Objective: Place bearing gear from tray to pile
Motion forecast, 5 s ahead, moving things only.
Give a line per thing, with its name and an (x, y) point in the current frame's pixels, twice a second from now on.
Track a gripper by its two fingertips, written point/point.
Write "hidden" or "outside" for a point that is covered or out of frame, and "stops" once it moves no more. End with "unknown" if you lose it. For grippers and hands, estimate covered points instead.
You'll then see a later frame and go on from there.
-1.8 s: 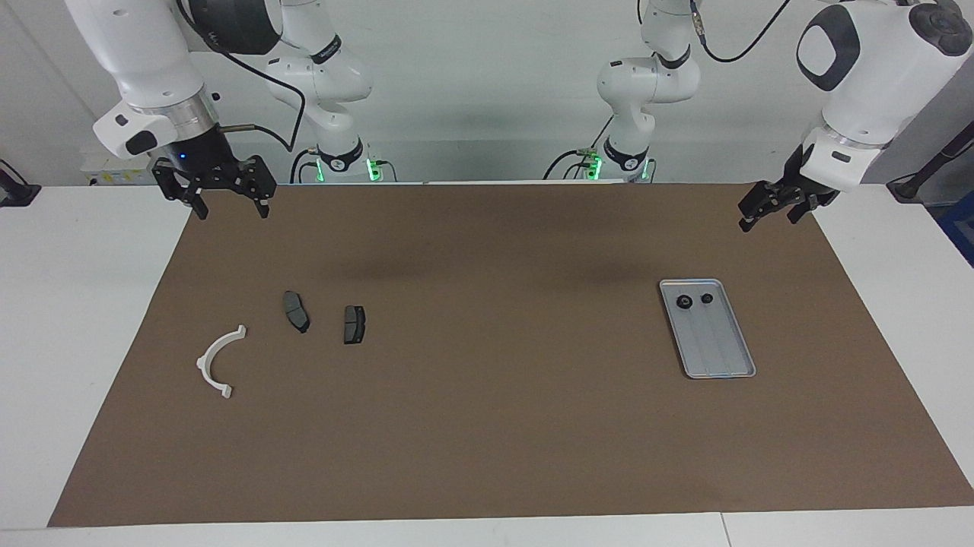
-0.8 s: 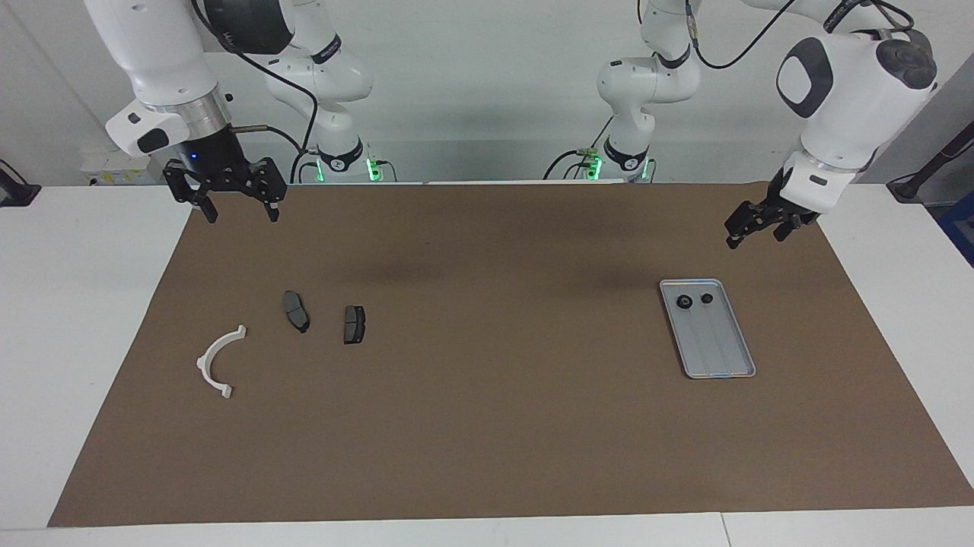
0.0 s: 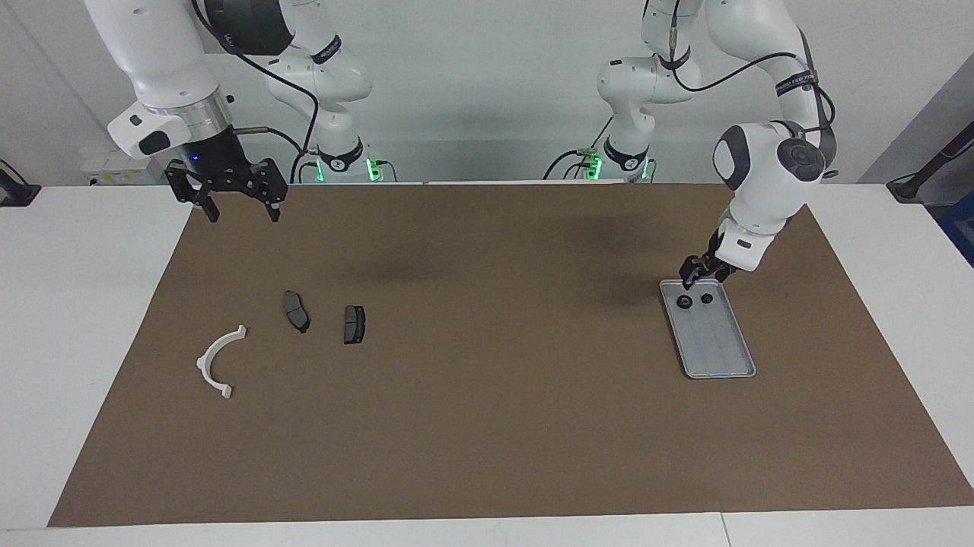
larger black bearing gear: (683, 301) (683, 301) (683, 301) (683, 301) (683, 301) (683, 301) (682, 304) (638, 308) (545, 314) (493, 324) (492, 328)
robot's left gripper: (690, 285)/(721, 277) (681, 303)/(711, 296) (675, 305)/(702, 298) (674, 304)/(699, 298) (672, 303)/(698, 297) (674, 302)/(694, 297) (679, 302)/(692, 299) (640, 308)/(653, 303) (534, 314)/(547, 307) (484, 325)/(497, 318) (485, 329)/(500, 321)
robot's right gripper: (217, 218)/(273, 218) (222, 219)/(277, 219) (225, 220)/(279, 220) (225, 220)/(279, 220) (223, 221)/(278, 221) (225, 223)/(280, 223) (224, 223)/(278, 223) (225, 229)/(279, 229) (227, 235)/(282, 234) stops

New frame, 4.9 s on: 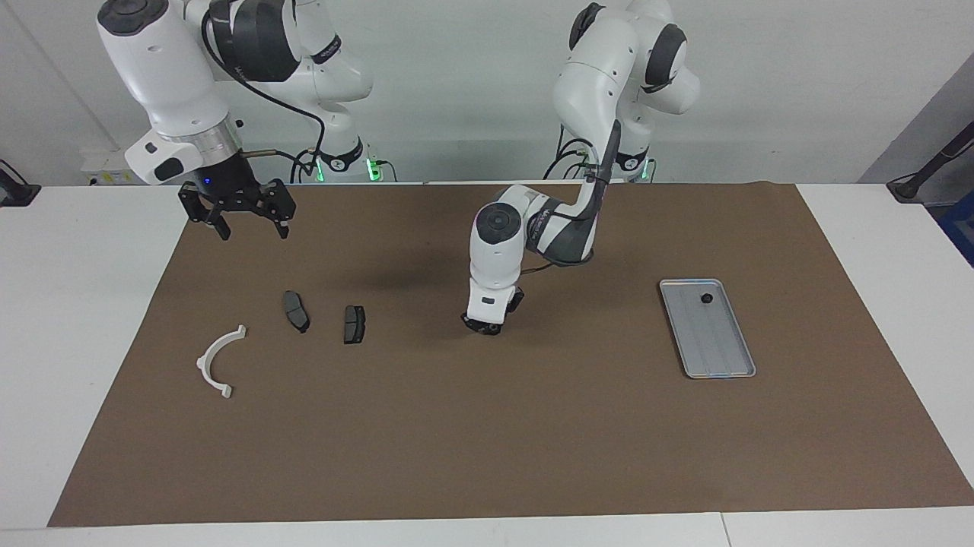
robot's left gripper: (486, 329)/(498, 322) (489, 332)/(521, 312) (554, 319)/(588, 296) (649, 299)/(685, 285) (689, 303)/(720, 298) (690, 297)/(721, 295) (691, 293)/(719, 292) (691, 294)/(718, 292) (692, 294)/(716, 293) stops
robot's right gripper: (228, 236)/(282, 235) (225, 249)/(279, 247) (235, 271)/(288, 269) (320, 326)/(370, 324) (422, 328)/(466, 330) (456, 323)/(498, 325) (473, 313)/(514, 313) (468, 317)/(509, 318) (470, 323)/(511, 324) stops

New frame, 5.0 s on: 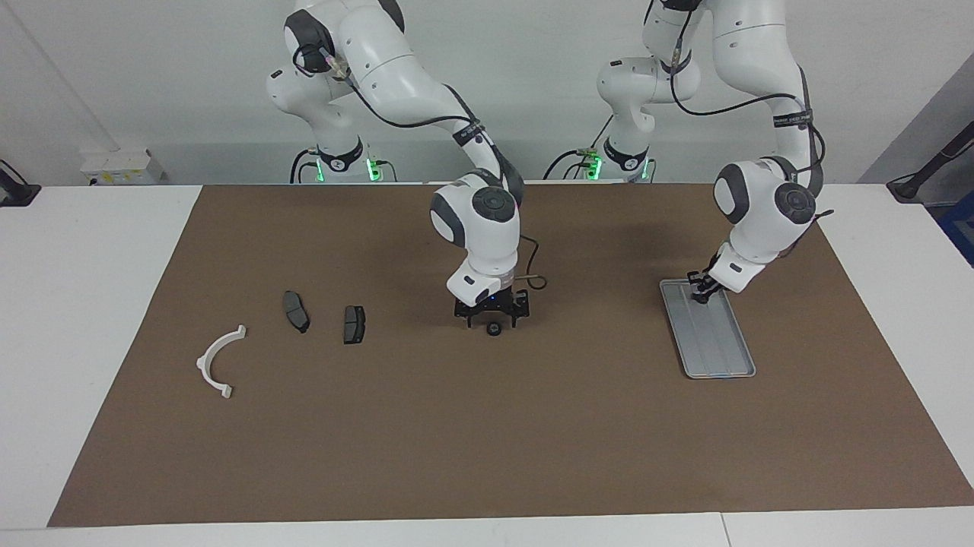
larger black bearing gear: (493, 328) (493, 328) (490, 327) (430, 342) (267, 346) (221, 352) (252, 355) (264, 360) (267, 362) (268, 369) (270, 372)
smaller black bearing gear: (703, 298) (709, 302) (702, 307) (642, 310) (548, 304) (495, 314) stops
robot's left gripper: (700, 295)/(708, 294) (706, 299)/(715, 298) (693, 306)/(702, 304) (643, 309)/(651, 306) (532, 302)/(541, 298) (489, 314)/(498, 310) (491, 311)/(499, 307) (492, 313)/(502, 308) (488, 314)/(522, 297) (581, 308)/(614, 286) (689, 271)/(724, 251)
robot's right gripper: (471, 326)/(512, 326) (471, 325)/(510, 325) (483, 328)/(498, 328) (428, 347)/(445, 346) (236, 343)/(258, 339) (212, 352)/(232, 347) (247, 357)/(265, 352) (256, 361)/(273, 357) (258, 365)/(275, 361) (260, 370)/(277, 366) (249, 372)/(287, 363)

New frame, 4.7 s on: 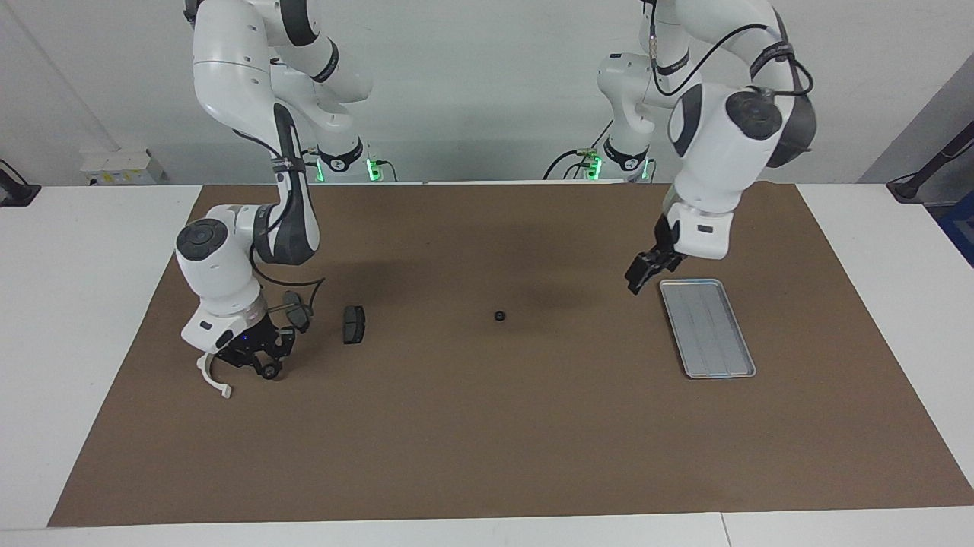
robot's left gripper: (642, 288)/(676, 267) (702, 262)/(739, 245) (736, 236)/(777, 223) (734, 237)/(774, 225) (728, 237)/(769, 226) (727, 237)/(768, 226) (728, 237)/(769, 226) (729, 234)/(771, 223) (734, 230)/(777, 220) stops
robot's right gripper: (260, 371)/(278, 367) (243, 372)/(290, 362) (244, 356)/(296, 348) (356, 309)/(408, 305) (452, 295)/(499, 293) (488, 313)/(530, 308) (477, 326)/(518, 323) (474, 322)/(515, 319) (483, 318)/(523, 315) (486, 320)/(523, 317) (491, 321)/(516, 319)

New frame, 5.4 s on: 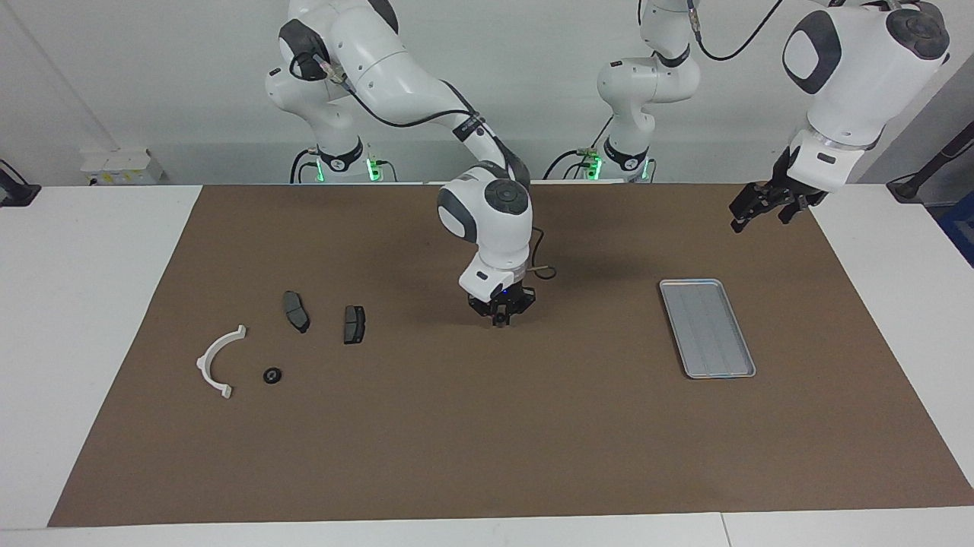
smaller black bearing gear: (501, 319) (386, 349) (303, 376) (307, 380) (322, 374) (322, 367) stops
robot's right gripper: (495, 324)/(505, 323) (387, 353)/(399, 351) (277, 392)/(289, 388) (309, 390)/(320, 386) (316, 377)/(327, 373) (315, 370)/(326, 367) (306, 373)/(337, 364) (246, 342)/(304, 333) (177, 234)/(241, 234) (163, 163)/(225, 167) (149, 164)/(212, 162)

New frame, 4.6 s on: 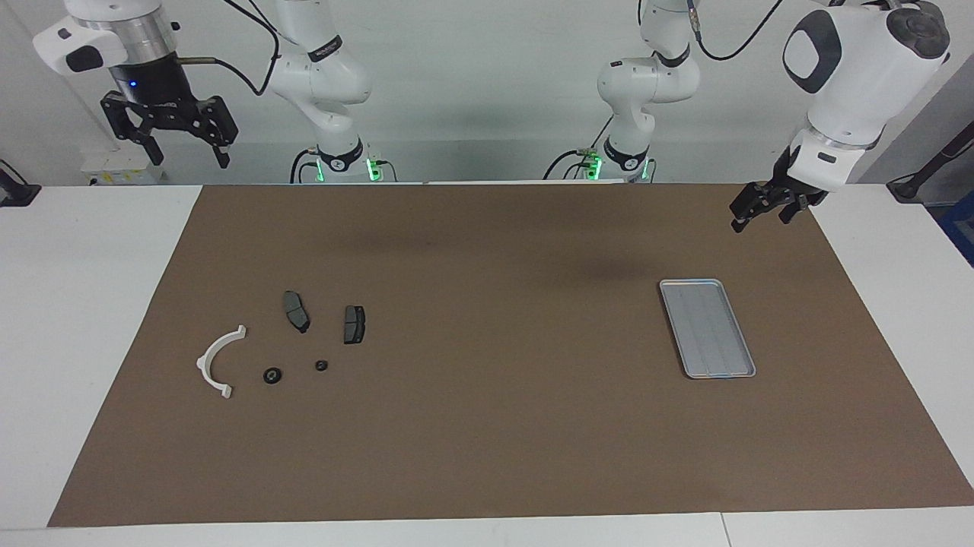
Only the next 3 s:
robot's right gripper: (151, 159)/(213, 160) (155, 168)/(218, 165) (169, 175)/(230, 172) (179, 176)/(240, 173) (194, 180)/(254, 174) (192, 186)/(251, 181) (200, 186)/(257, 180)

